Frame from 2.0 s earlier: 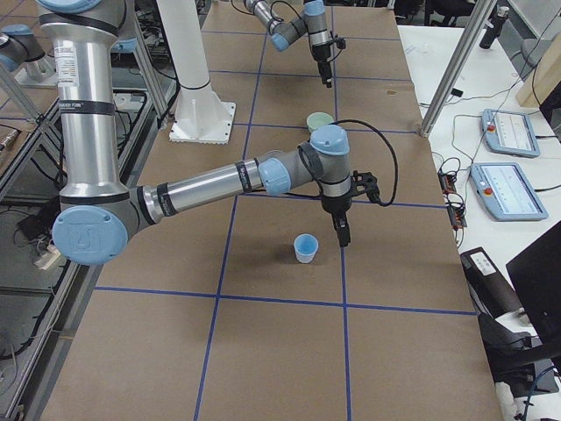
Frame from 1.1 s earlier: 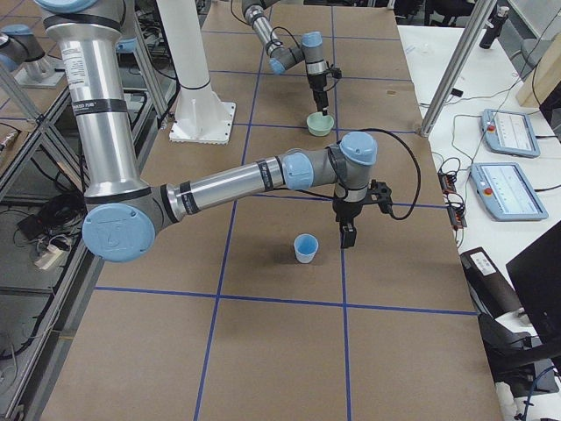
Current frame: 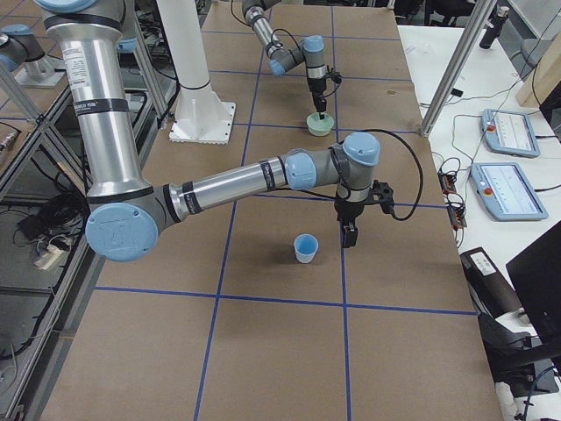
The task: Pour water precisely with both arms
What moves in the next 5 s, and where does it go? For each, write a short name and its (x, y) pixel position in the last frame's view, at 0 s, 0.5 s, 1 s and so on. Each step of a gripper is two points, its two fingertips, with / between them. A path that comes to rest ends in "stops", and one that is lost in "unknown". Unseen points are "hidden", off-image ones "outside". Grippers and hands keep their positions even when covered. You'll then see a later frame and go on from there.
light green bowl: (320, 125) (323, 126) (325, 123) (324, 113) (323, 103) (324, 84) (323, 65) (317, 56) (315, 51) (318, 55) (319, 57)
robot's left gripper: (325, 114)/(328, 118) (326, 116)/(327, 117) (327, 116)/(327, 116) (325, 109)/(325, 109) (326, 95)/(326, 95) (329, 72)/(329, 72) (330, 53)/(330, 53) (323, 41)/(323, 41) (321, 41)/(321, 42) (324, 46)/(324, 46) (325, 46)/(325, 47)

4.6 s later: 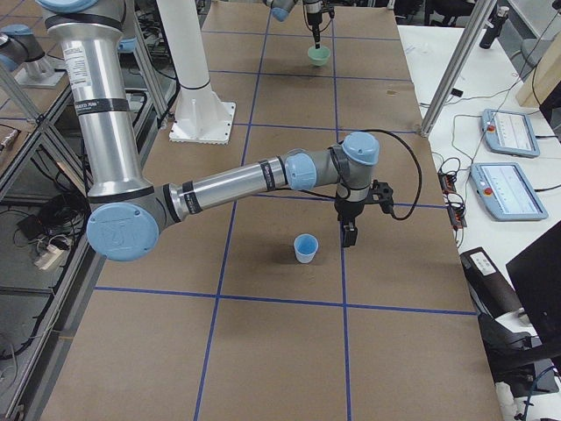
robot's left gripper: (324, 46)/(324, 46) (325, 47)/(325, 47) (326, 49)/(326, 49) (325, 50)/(325, 51) (324, 51)/(324, 51) (324, 50)/(324, 52) (324, 41)/(325, 47) (332, 18)/(330, 26) outside/(330, 1) outside outside
robot's right gripper: (341, 221)/(345, 246) (340, 222)/(345, 246) (340, 222)/(344, 246) (340, 222)/(344, 246) (340, 222)/(344, 246) (340, 222)/(345, 246) (343, 219)/(348, 243) (342, 221)/(347, 246) (336, 230)/(339, 256) (322, 244)/(320, 272) (309, 256)/(308, 285)

